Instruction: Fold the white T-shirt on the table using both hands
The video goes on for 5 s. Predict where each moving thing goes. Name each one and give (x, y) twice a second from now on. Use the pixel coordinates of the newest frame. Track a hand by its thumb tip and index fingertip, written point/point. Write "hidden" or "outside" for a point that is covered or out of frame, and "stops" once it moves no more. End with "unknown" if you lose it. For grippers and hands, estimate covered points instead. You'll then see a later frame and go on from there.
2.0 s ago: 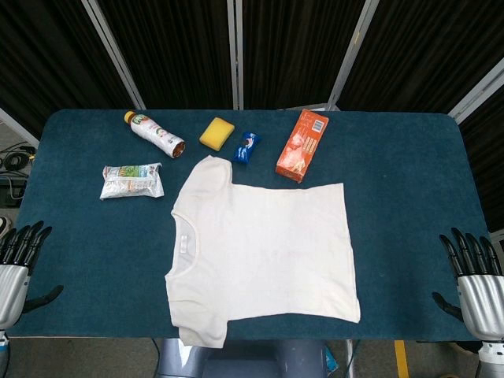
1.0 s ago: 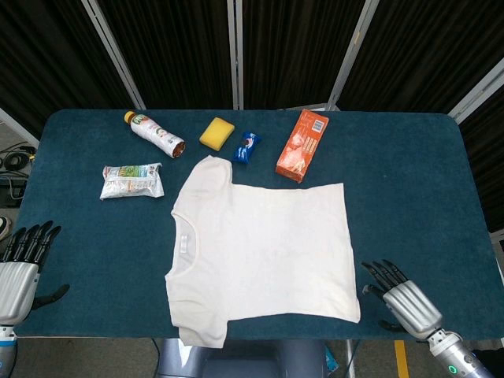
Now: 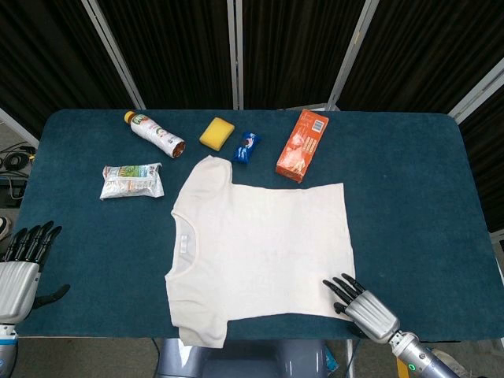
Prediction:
left hand: (69, 285)/(61, 227) (70, 285)/(62, 227) (70, 286)/(63, 228) (75, 290)/(71, 235) (96, 302)/(100, 266) (138, 324)/(148, 301) (159, 324)/(170, 307) (168, 320)/(184, 304) (175, 318)/(187, 308) (178, 317)/(187, 310) (168, 321)/(178, 311)
right hand: (350, 327)/(338, 313) (350, 321)/(339, 309) (351, 315)/(344, 306) (351, 314)/(347, 309) (351, 314)/(347, 310) (350, 314)/(347, 310) (350, 314)/(347, 310) (350, 314)/(348, 310) (350, 314)/(348, 310) (350, 315)/(347, 311) (346, 318)/(344, 314)

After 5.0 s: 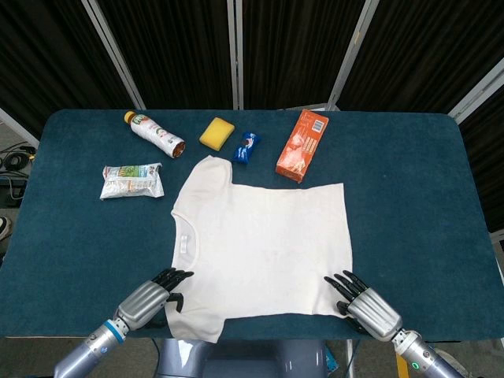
white T-shirt: (254, 251) (247, 261) (242, 280) (241, 283) (244, 262) (245, 254) (246, 250) (246, 246) (246, 243) stops
left hand: (168, 321)/(178, 311) (154, 334)/(163, 326) (145, 359)/(156, 353) (143, 354)/(154, 347) (148, 305)/(158, 294) (162, 268)/(172, 257) (167, 243)/(177, 232) (169, 234)/(179, 223) (167, 228)/(176, 217) (166, 224)/(174, 213) (167, 225)/(174, 208)
right hand: (346, 318)/(344, 314) (344, 331)/(342, 327) (345, 350)/(341, 347) (344, 354)/(340, 350) (346, 302)/(344, 297) (342, 261)/(339, 256) (335, 239)/(334, 234) (335, 226)/(334, 220) (337, 218)/(337, 212) (340, 218)/(337, 205) (348, 228)/(336, 188)

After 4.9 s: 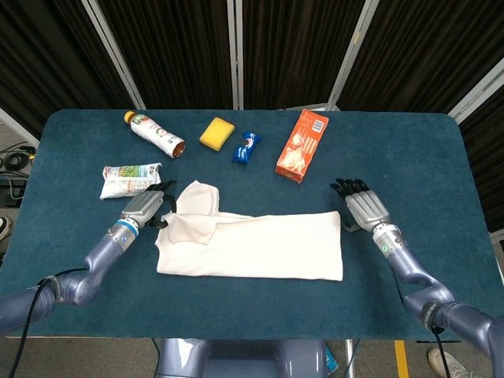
left hand: (167, 224)/(175, 213) (166, 229)/(170, 191) (162, 233)/(169, 184) (166, 244)/(172, 217) (174, 246)/(179, 234) (179, 244)/(184, 232) (182, 239)/(184, 233) (181, 237)/(184, 233) (181, 236)/(183, 233) (181, 235)/(183, 233) (182, 231)/(185, 227)
right hand: (343, 224)/(331, 185) (372, 244)/(358, 200) (394, 263)/(386, 213) (403, 273)/(402, 221) (407, 275)/(408, 223) stops

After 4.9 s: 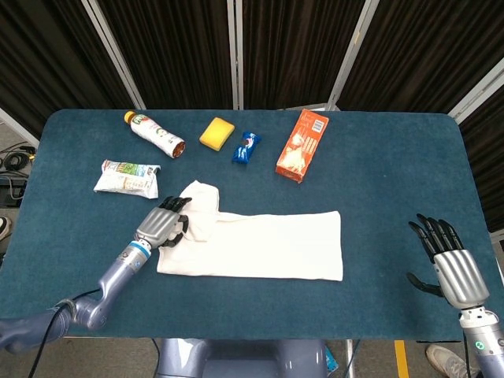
left hand: (182, 235)/(184, 232) (184, 214)/(187, 211) (189, 200)/(194, 187) (195, 194)/(201, 170) (196, 185)/(203, 158) (194, 185)/(200, 164) (197, 190)/(201, 178) (199, 191)/(204, 183) (200, 194)/(203, 185) (200, 198)/(201, 189) (197, 201)/(198, 192)
right hand: (407, 273)/(409, 222) (409, 272)/(410, 220) (413, 270)/(414, 219) (417, 267)/(420, 217) (419, 266)/(424, 215) stops

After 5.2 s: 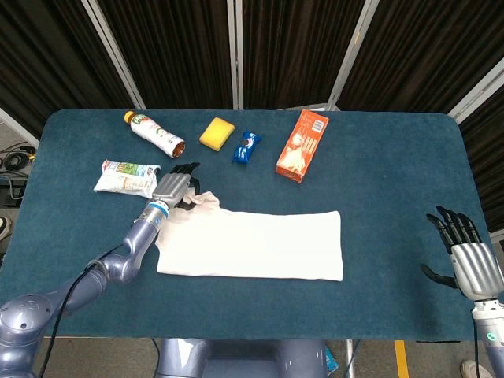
left hand: (194, 203)/(196, 195) (187, 217)/(190, 207) (188, 223)/(191, 214) (194, 233)/(197, 227) (192, 235)/(199, 225) (180, 241)/(193, 202) (171, 239)/(185, 194) (189, 242)/(200, 206) (195, 239)/(205, 204) (199, 241)/(210, 206) (208, 252)/(221, 220)

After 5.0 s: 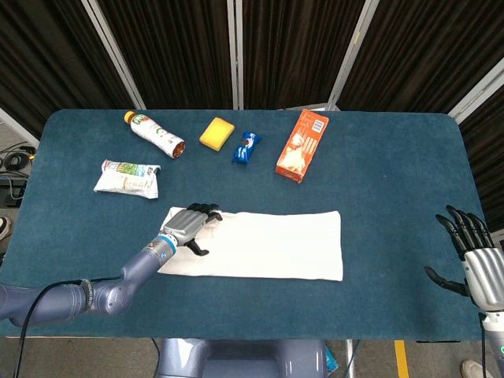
left hand: (208, 252)/(221, 220) (206, 258)/(218, 227) (199, 240)/(213, 202) (142, 231)/(143, 177) (102, 244)/(95, 186) (92, 253)/(84, 195) (93, 256)/(86, 198) stops
right hand: (425, 268)/(436, 215) (425, 268)/(436, 215) (425, 268)/(436, 215) (406, 273)/(399, 224) (382, 267)/(359, 230) (363, 257)/(330, 227) (348, 249)/(316, 224) (342, 248)/(311, 224) (335, 246)/(298, 217) (325, 241)/(305, 228) (323, 241)/(313, 235)

